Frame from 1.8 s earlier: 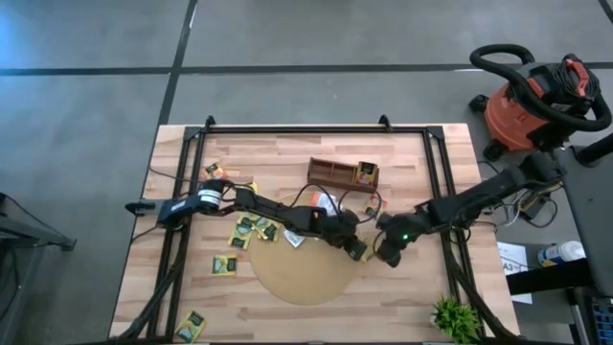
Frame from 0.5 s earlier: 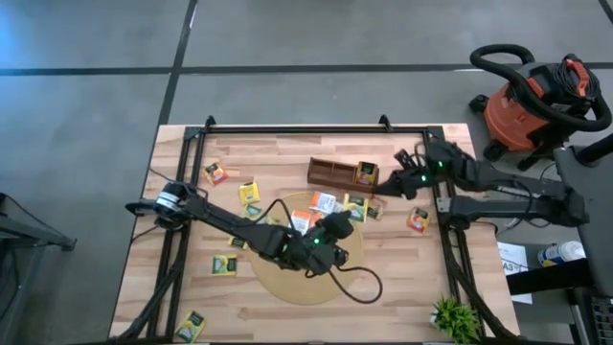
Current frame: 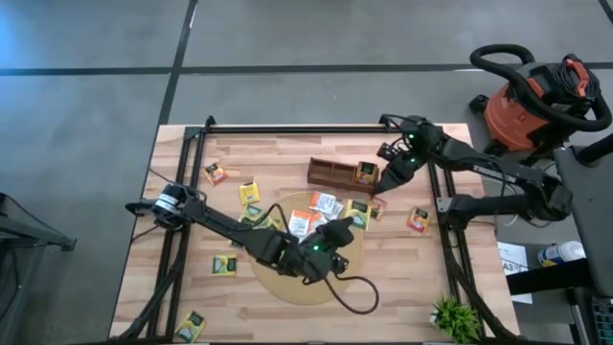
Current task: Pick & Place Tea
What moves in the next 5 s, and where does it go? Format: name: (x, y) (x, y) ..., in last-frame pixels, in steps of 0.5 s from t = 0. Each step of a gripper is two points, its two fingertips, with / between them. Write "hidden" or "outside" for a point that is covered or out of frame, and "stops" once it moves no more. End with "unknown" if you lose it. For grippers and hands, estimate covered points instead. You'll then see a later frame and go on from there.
green and yellow tea packet: (358, 214) (364, 212) (370, 211) (372, 205) (371, 205) (368, 204) (360, 189) (351, 174) (343, 159) (345, 162) (347, 166)
robot's left gripper: (351, 217)/(351, 218) (355, 217)/(355, 217) (362, 213)/(362, 213) (364, 207)/(364, 207) (363, 207)/(363, 207) (356, 206)/(355, 210) (328, 191)/(335, 199) (322, 223)/(329, 230) (298, 212)/(302, 218) (276, 195)/(278, 200) (274, 181)/(278, 184)
robot's right gripper: (372, 194)/(370, 195) (368, 198)/(366, 200) (370, 199)/(369, 201) (371, 200)/(369, 201) (370, 201)/(370, 201) (367, 199)/(367, 199) (355, 179)/(355, 179) (353, 163)/(353, 163) (342, 157)/(342, 157) stops

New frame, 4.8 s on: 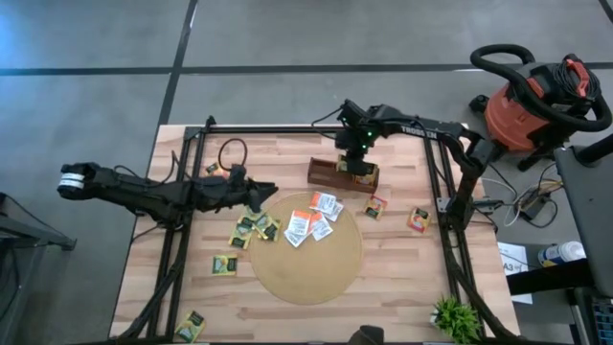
robot's left gripper: (275, 185)/(278, 188) (274, 181)/(278, 184) (273, 180)/(277, 184) (273, 179)/(277, 183) (273, 180)/(277, 183) (272, 178)/(276, 182) (271, 173)/(275, 178) (275, 170)/(279, 174) (288, 177)/(292, 180) (293, 196)/(298, 200) (308, 206)/(313, 211)
robot's right gripper: (345, 161)/(345, 161) (345, 164)/(345, 164) (346, 167)/(346, 167) (348, 165)/(349, 163) (355, 162)/(356, 158) (383, 192)/(385, 188) (411, 220)/(416, 218) (413, 217)/(417, 215) (408, 227)/(411, 226) (364, 231)/(366, 229) (366, 228)/(368, 226)

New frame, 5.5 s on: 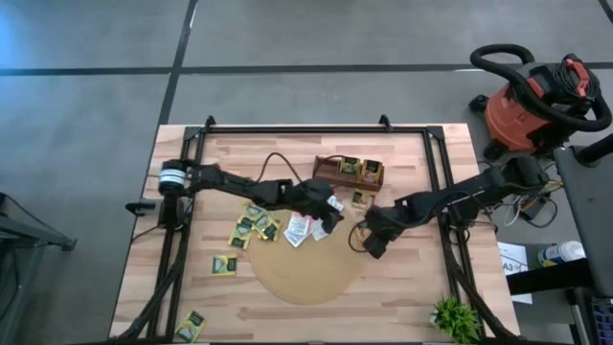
red and yellow tea packet: (368, 232) (363, 231) (358, 227) (358, 228) (356, 227) (357, 222) (360, 214) (363, 203) (366, 186) (367, 181) (367, 180)
robot's left gripper: (339, 213)/(344, 219) (343, 215)/(347, 219) (340, 218)/(344, 222) (347, 215)/(351, 219) (349, 219)/(353, 223) (348, 223)/(350, 225) (351, 216)/(351, 216) (358, 211)/(358, 211) stops
robot's right gripper: (371, 243)/(373, 241) (368, 243)/(369, 241) (364, 235)/(365, 233) (363, 236)/(364, 233) (362, 235)/(363, 233) (361, 233)/(362, 230) (368, 225)/(369, 222) (371, 216)/(372, 207) (366, 217)/(366, 208) (365, 214)/(366, 210) (366, 214)/(366, 214)

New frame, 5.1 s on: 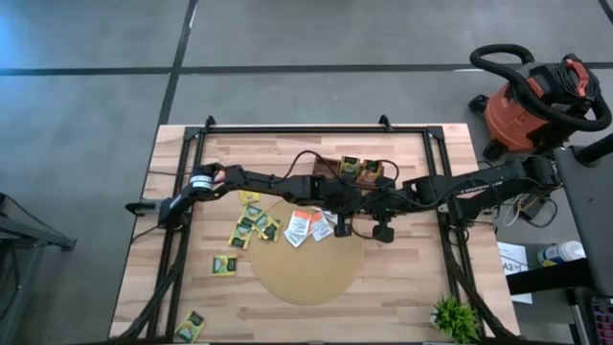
robot's left gripper: (359, 213)/(359, 213) (362, 205)/(362, 206) (358, 207)/(358, 207) (360, 206)/(360, 206) (362, 205)/(362, 206) (364, 206)/(364, 206) (368, 203)/(368, 205) (354, 196)/(355, 201) (331, 196)/(333, 200) (302, 177)/(304, 180) (298, 179)/(301, 181)
robot's right gripper: (366, 214)/(366, 214) (368, 212)/(368, 212) (371, 211)/(371, 209) (366, 212)/(367, 201) (365, 210)/(365, 205) (366, 208)/(366, 207) (368, 208)/(368, 208) (374, 202)/(374, 202) (383, 178)/(383, 178) (374, 166)/(374, 166) (373, 171)/(373, 171)

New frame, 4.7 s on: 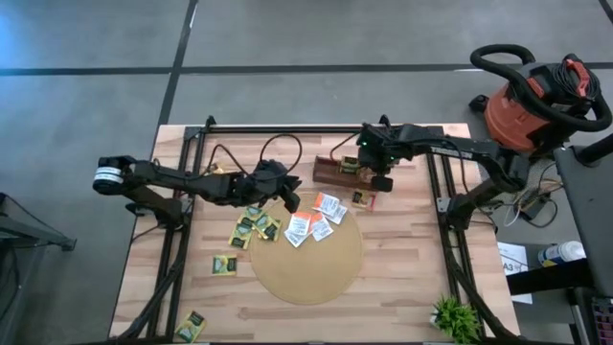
robot's left gripper: (299, 178)/(301, 181) (298, 178)/(301, 181) (297, 175)/(300, 178) (298, 175)/(300, 178) (326, 173)/(328, 176) (349, 184)/(350, 188) (344, 185)/(345, 188) (333, 180)/(334, 184) stops
robot's right gripper: (374, 169)/(374, 169) (376, 170)/(376, 170) (376, 175)/(376, 175) (376, 170)/(376, 170) (364, 181)/(364, 181) (363, 184)/(363, 184) (365, 177)/(365, 177) (368, 172)/(368, 172) (367, 172)/(367, 172) (368, 174)/(368, 174) (373, 169)/(373, 169)

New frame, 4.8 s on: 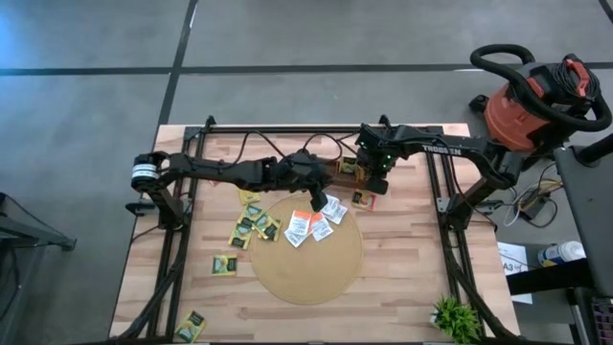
robot's left gripper: (331, 177)/(333, 180) (331, 176)/(333, 180) (331, 176)/(333, 180) (331, 178)/(333, 182) (336, 194)/(338, 198) (336, 196)/(338, 199) (335, 197)/(337, 200) (342, 206)/(344, 208) (342, 202)/(345, 203) (345, 198)/(347, 199) (341, 204)/(344, 204)
robot's right gripper: (372, 175)/(372, 175) (373, 169)/(373, 169) (374, 167)/(375, 163) (380, 180)/(383, 176) (368, 203)/(371, 202) (370, 204)/(372, 203) (365, 212)/(367, 212) (363, 213)/(365, 212) stops

